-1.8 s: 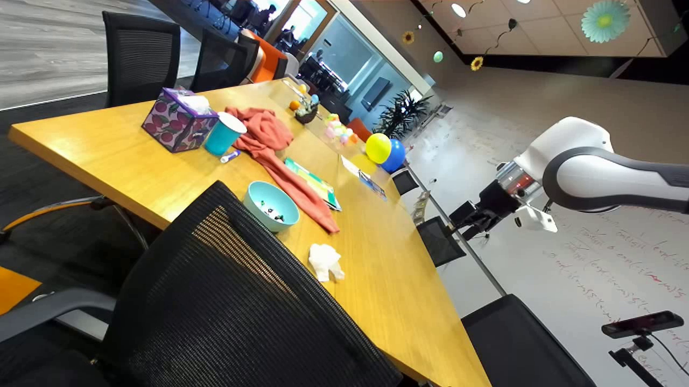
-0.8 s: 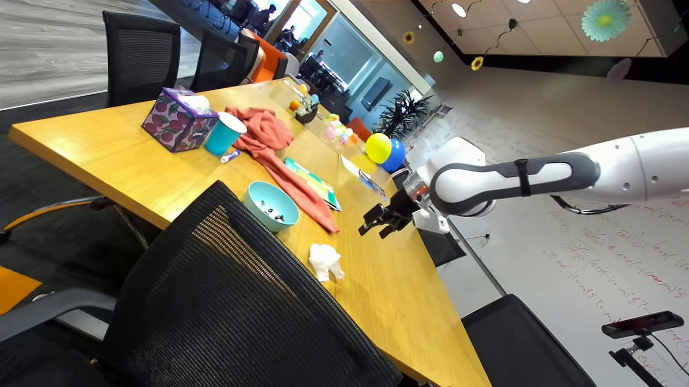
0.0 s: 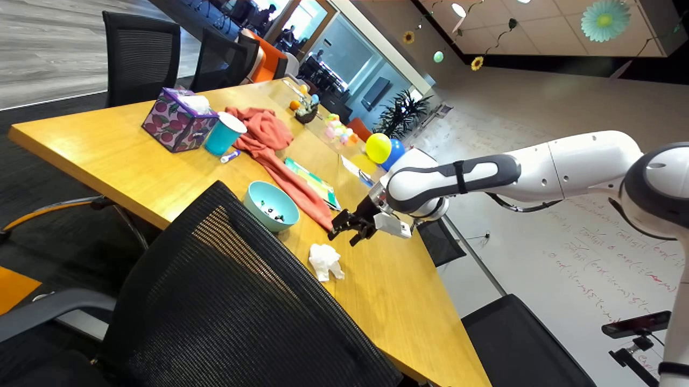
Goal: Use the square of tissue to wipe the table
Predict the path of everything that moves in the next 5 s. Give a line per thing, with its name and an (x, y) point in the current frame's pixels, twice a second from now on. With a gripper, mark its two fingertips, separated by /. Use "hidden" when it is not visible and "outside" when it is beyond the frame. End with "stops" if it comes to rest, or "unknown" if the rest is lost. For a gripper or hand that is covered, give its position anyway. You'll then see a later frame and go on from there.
crumpled white tissue: (325, 262) (326, 262) (326, 262) (328, 261) (338, 262) (361, 275) (361, 284) (364, 287) (375, 292) (388, 298) (385, 297)
gripper: (350, 243)/(331, 238) (343, 255)/(322, 252) (334, 260)/(319, 258) (327, 260)/(324, 260) (338, 257)/(338, 257) (361, 272)/(361, 272) (356, 280)/(356, 280) (352, 285)/(352, 285) (360, 286)/(360, 286) (384, 298)/(384, 298) (376, 292)/(376, 292)

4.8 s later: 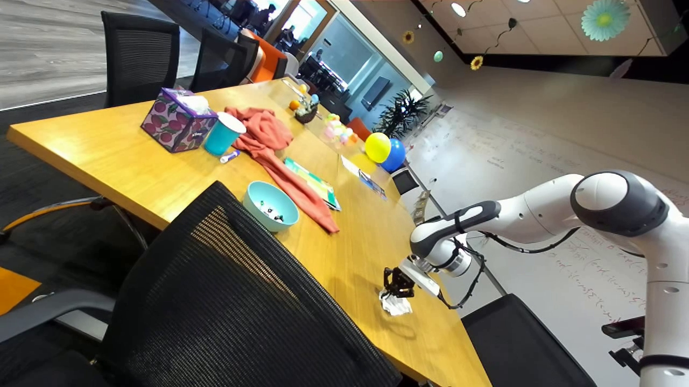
crumpled white tissue: (395, 303) (370, 288) (344, 273) (361, 281) (383, 294) (392, 302) (372, 290) (359, 280) (370, 285) (385, 291) (404, 300)
gripper: (385, 298)/(384, 298) (357, 281)/(356, 281) (335, 275)/(335, 274) (348, 279)/(347, 279) (373, 293)/(373, 292) (386, 302)/(386, 302) (364, 290)/(363, 289) (339, 275)/(339, 275) (351, 279)/(351, 279) (375, 291)/(374, 291) (388, 291)/(388, 291)

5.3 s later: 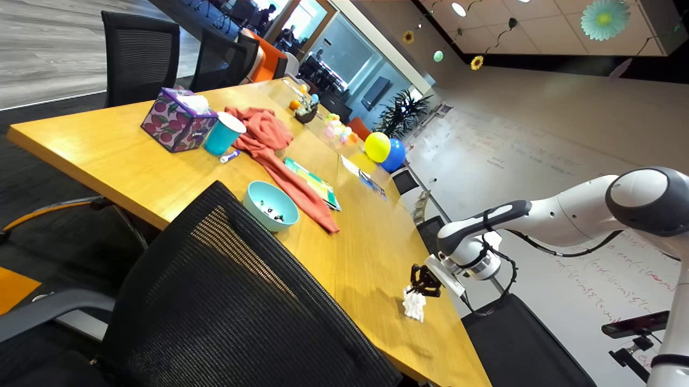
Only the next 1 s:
gripper: (409, 293)/(409, 293) (426, 300)/(419, 291) (432, 304)/(416, 283)

